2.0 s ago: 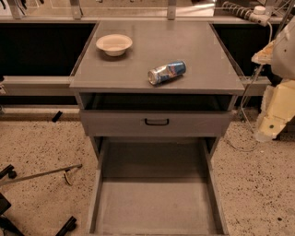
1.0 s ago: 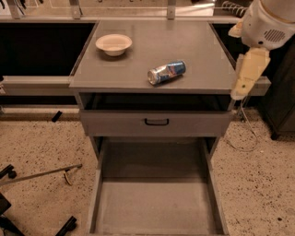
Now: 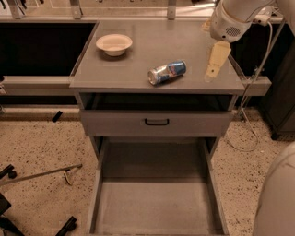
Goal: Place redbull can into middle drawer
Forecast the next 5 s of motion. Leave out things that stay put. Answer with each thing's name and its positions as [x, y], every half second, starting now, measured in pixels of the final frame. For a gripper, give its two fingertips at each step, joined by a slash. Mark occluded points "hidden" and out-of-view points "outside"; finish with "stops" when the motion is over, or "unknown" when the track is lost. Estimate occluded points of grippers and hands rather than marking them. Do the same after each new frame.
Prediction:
blue and silver Red Bull can: [167, 72] [167, 72] [167, 72] [167, 72] [167, 72] [166, 70] [165, 65] [165, 61] [164, 59] [161, 58] [159, 57]
robot gripper: [208, 80]/[202, 28] [199, 79]/[194, 30] [184, 78]/[178, 34] [172, 82]/[166, 41] [168, 83]/[163, 46] [166, 80]/[162, 50] [163, 72]/[161, 56] [163, 69]/[162, 53] [162, 68]/[160, 50] [159, 67]/[158, 48] [157, 66]/[155, 46]

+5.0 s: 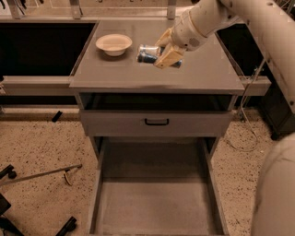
blue and silver Red Bull can: [159, 57] [157, 59] [148, 77] [135, 103] [132, 125] [139, 153] [146, 174] [147, 180] [147, 187] [150, 190] [154, 195]
robot gripper: [157, 66]/[155, 46] [154, 69]/[157, 46] [143, 87]/[148, 64] [129, 112]/[135, 91] [126, 134]/[133, 114] [133, 159]/[139, 142] [140, 180]/[146, 165] [141, 186]/[147, 171] [142, 192]/[148, 177] [144, 195]/[149, 181] [147, 199]/[153, 188]

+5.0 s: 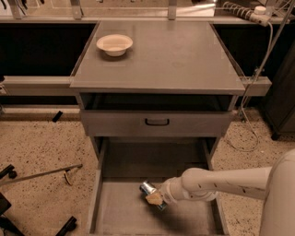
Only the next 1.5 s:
blue and silver Red Bull can: [154, 195] [157, 199] stops
robot gripper: [147, 199]/[153, 188] [151, 202]/[156, 191] stops

